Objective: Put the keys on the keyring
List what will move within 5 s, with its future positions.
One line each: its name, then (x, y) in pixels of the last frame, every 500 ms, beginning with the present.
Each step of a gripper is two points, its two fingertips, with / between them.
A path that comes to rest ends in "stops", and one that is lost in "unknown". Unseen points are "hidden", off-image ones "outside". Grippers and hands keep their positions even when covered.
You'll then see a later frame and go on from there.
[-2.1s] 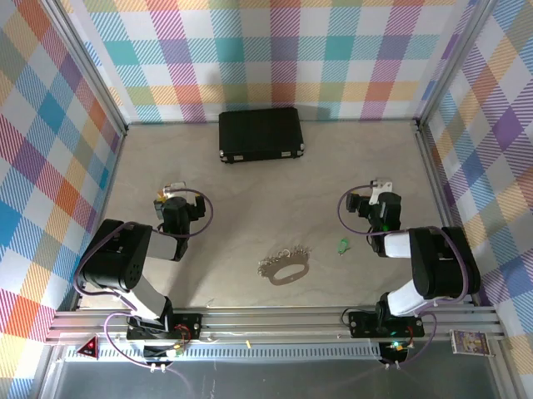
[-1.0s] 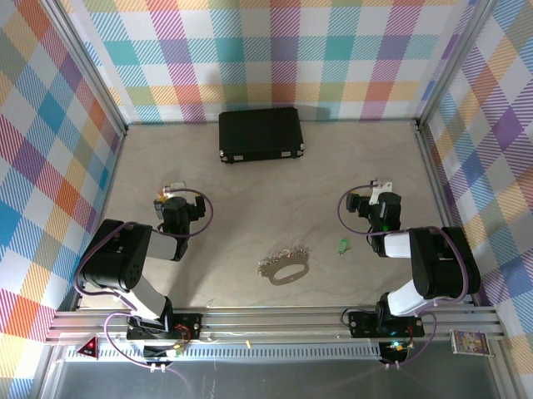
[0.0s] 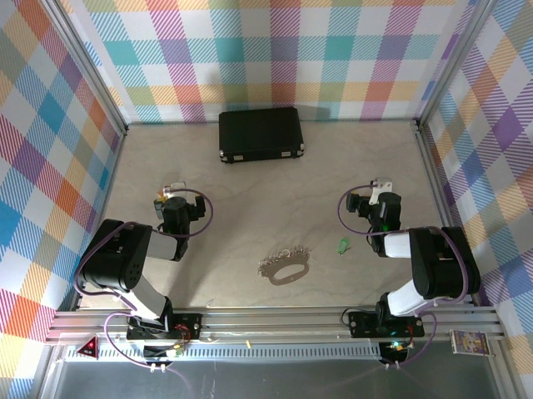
robot's left gripper: (165, 198)/(194, 195) (165, 198)/(194, 195) (164, 196)/(193, 192) (164, 178)/(194, 172) (175, 191)/(205, 184) (223, 229)/(250, 231) (238, 252)/(260, 254) (241, 255)/(259, 255) (246, 259)/(259, 260) (253, 264)/(264, 265) (255, 264)/(265, 266)
robot's right gripper: (355, 192)/(382, 194) (355, 192)/(382, 194) (353, 190)/(381, 191) (353, 179)/(383, 182) (342, 199)/(371, 205) (324, 222)/(353, 227) (310, 243)/(336, 245) (305, 249)/(327, 250) (294, 251)/(312, 250) (285, 255)/(303, 250) (281, 253)/(298, 245)

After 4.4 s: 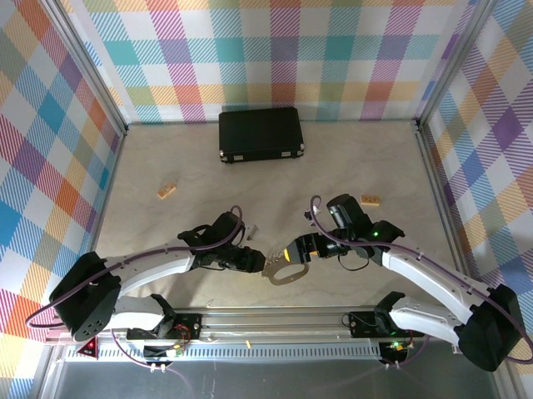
metal key holder plate with rings: (285, 266) (285, 266) (285, 266) (285, 266) (285, 266) (283, 263) (280, 258) (277, 252) (275, 247) (273, 242) (273, 243)
robot's left gripper: (252, 264)/(263, 266) (255, 264)/(265, 266) (255, 262)/(264, 264) (257, 262)/(265, 264) (259, 263)/(265, 265) (261, 264)/(263, 265) (262, 264)/(262, 264) (259, 256)/(260, 256) (266, 239)/(266, 239) (270, 226)/(270, 226) (269, 230)/(269, 230)
robot's right gripper: (286, 255)/(304, 250) (281, 253)/(298, 246) (279, 251)/(295, 243) (278, 250)/(294, 242) (278, 245)/(295, 237) (277, 244)/(294, 234) (278, 244)/(295, 234) (280, 241)/(298, 231) (280, 239)/(290, 224) (284, 226)/(284, 207) (284, 226)/(284, 211)

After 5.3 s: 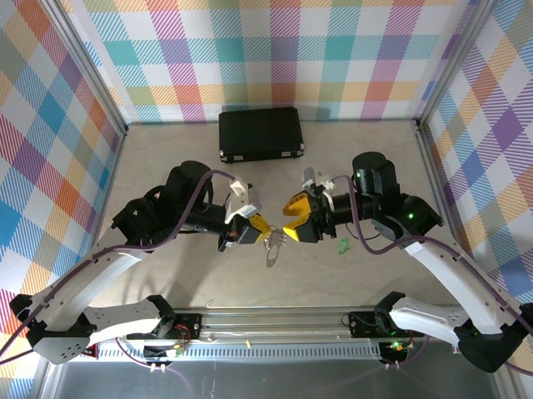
metal key holder plate with rings: (274, 245) (275, 248) (274, 248) (274, 250) (271, 246) (270, 242) (270, 239) (270, 237) (269, 236) (269, 244) (274, 251)
robot's left gripper: (269, 231)/(269, 232) (270, 233)/(270, 233) (270, 233)/(270, 233) (269, 235)/(269, 235) (254, 225)/(257, 246) (262, 208)/(265, 222) (268, 207)/(269, 215) (271, 214)/(271, 214) (274, 215)/(274, 215) (272, 230)/(272, 230) (272, 232)/(272, 233)
robot's right gripper: (284, 229)/(284, 214) (282, 235)/(280, 224) (276, 239)/(275, 230) (275, 235)/(275, 234) (274, 229)/(274, 228) (273, 217)/(273, 216) (274, 218)/(274, 217) (274, 217)/(274, 217) (280, 227)/(280, 211) (284, 233)/(286, 218) (283, 240)/(283, 227)

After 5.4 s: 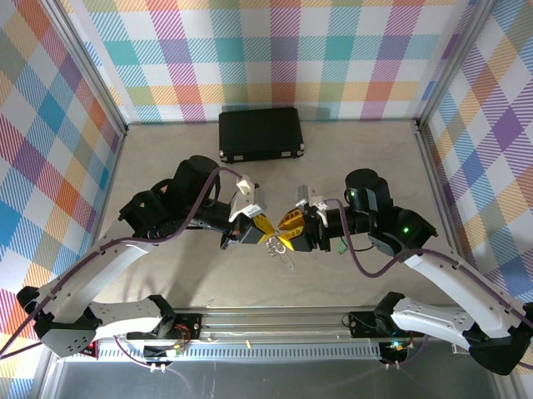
metal key holder plate with rings: (280, 252) (276, 253) (272, 250) (277, 248) (278, 239) (279, 234) (280, 234) (279, 235) (277, 235) stops
robot's left gripper: (272, 232)/(272, 232) (274, 233)/(274, 234) (273, 233)/(273, 233) (266, 220)/(267, 236) (264, 213)/(265, 222) (270, 208)/(270, 212) (274, 216)/(274, 216) (275, 217)/(275, 221) (271, 216)/(271, 220) (275, 213)/(275, 217) (278, 213)/(278, 214)
robot's right gripper: (279, 239)/(279, 229) (277, 238)/(277, 230) (276, 234)/(276, 234) (278, 232)/(278, 231) (277, 220)/(277, 219) (280, 218)/(280, 218) (283, 220)/(283, 219) (283, 219)/(283, 219) (283, 216)/(283, 215) stops

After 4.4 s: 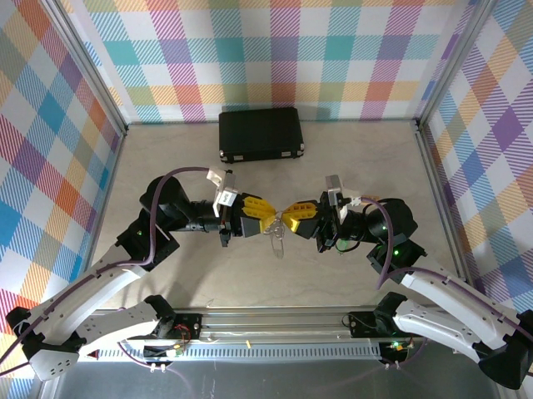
metal key holder plate with rings: (277, 235) (276, 238) (275, 240) (275, 243) (274, 248) (274, 248) (276, 248) (275, 246) (275, 242) (274, 238) (274, 238)
robot's left gripper: (275, 213)/(275, 217) (278, 213)/(278, 214) (278, 215)/(278, 215) (275, 223)/(275, 223) (273, 230)/(273, 231) (273, 230)/(273, 230) (273, 230)/(273, 230) (268, 228)/(268, 235) (268, 218)/(268, 225) (269, 216)/(269, 221) (271, 215)/(271, 219)
robot's right gripper: (283, 216)/(283, 215) (283, 215)/(282, 214) (283, 218)/(283, 214) (290, 226)/(291, 213) (285, 233)/(286, 220) (282, 235)/(282, 221) (277, 232)/(276, 226) (277, 229)/(277, 229) (275, 224)/(275, 223) (276, 219)/(276, 219) (277, 219)/(277, 218)

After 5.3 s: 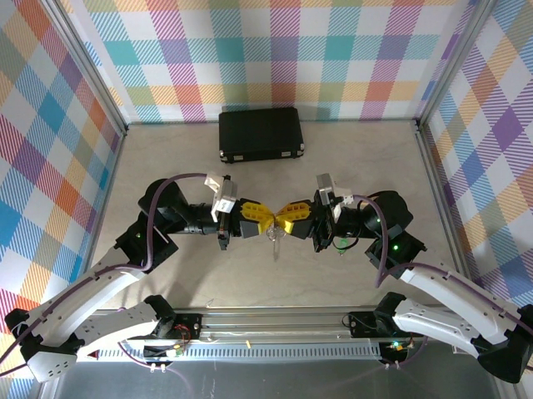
metal key holder plate with rings: (276, 238) (275, 239) (273, 243) (271, 247) (271, 249) (271, 250) (269, 246) (273, 244) stops
robot's left gripper: (274, 218)/(274, 219) (275, 220)/(275, 221) (273, 226)/(273, 226) (272, 229)/(272, 230) (270, 232)/(270, 232) (269, 233)/(269, 233) (264, 224)/(264, 232) (266, 216)/(266, 225) (272, 214)/(271, 221) (275, 216)/(274, 220) (274, 218)/(274, 218)
robot's right gripper: (277, 219)/(277, 218) (279, 223)/(279, 219) (283, 231)/(284, 222) (282, 237)/(282, 228) (276, 236)/(277, 228) (274, 235)/(274, 234) (275, 232)/(275, 232) (278, 226)/(278, 226) stops

